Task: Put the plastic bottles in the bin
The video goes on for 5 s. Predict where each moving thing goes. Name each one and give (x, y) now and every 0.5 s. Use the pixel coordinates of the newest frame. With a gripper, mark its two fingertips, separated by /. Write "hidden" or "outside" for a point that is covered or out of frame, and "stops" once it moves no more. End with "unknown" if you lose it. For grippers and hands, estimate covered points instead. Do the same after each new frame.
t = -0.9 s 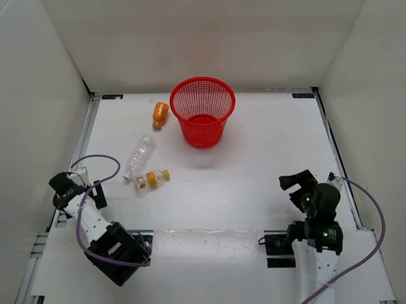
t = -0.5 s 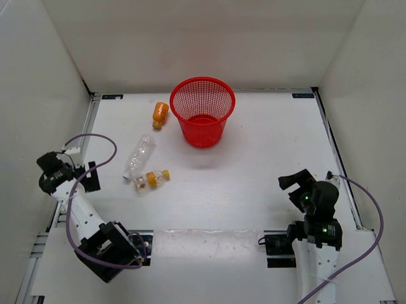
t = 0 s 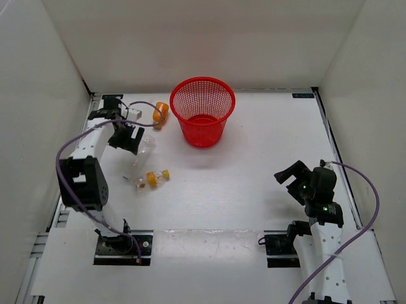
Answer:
large clear plastic bottle: (140, 157) (137, 158) (139, 139) (183, 58) (201, 106) (205, 117) stops
small clear bottle with yellow cap and label: (151, 179) (151, 179) (151, 179) (151, 179) (151, 179) (151, 179) (151, 179) (149, 178) (145, 175) (202, 61) (199, 90)
robot's left gripper: (118, 148)/(137, 154) (134, 148)/(151, 153) (129, 142)/(140, 144) (188, 37)/(202, 45) (201, 81)/(218, 92) (171, 57)/(194, 64) (66, 131)/(91, 125) (75, 163)/(98, 158) (79, 162)/(101, 157) (84, 127)/(106, 122) (133, 112)/(152, 115)
robot's right gripper: (276, 174)/(291, 189) (278, 173)/(293, 188) (279, 167)/(294, 182) (278, 165)/(294, 179) (276, 166)/(291, 179) (229, 158)/(248, 150) (155, 171)/(161, 151) (145, 185)/(151, 166) (148, 184)/(153, 172) (186, 73)/(201, 70) (198, 103)/(218, 100)

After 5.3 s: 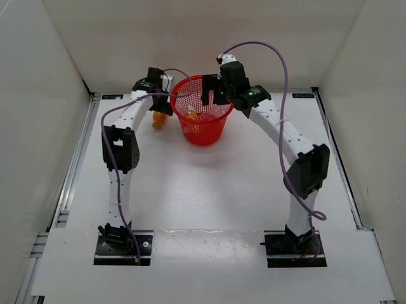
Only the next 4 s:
orange plastic bottle: (160, 115) (162, 115) (160, 116) (163, 77) (187, 91) (202, 122) (203, 126) stops
robot's left gripper: (153, 111)/(170, 115) (152, 110)/(170, 114) (158, 114)/(169, 116) (138, 61)/(154, 61) (208, 83)/(221, 90) (206, 93)/(224, 105) (86, 92)/(111, 93) (79, 198)/(100, 190) (77, 185)/(98, 176)
robot's right gripper: (202, 98)/(224, 96) (216, 94)/(240, 90) (225, 94)/(250, 90) (261, 127)/(285, 132) (271, 144)/(294, 152) (273, 151)/(296, 159) (280, 154)/(302, 166) (283, 156)/(303, 169) (282, 158)/(303, 171)

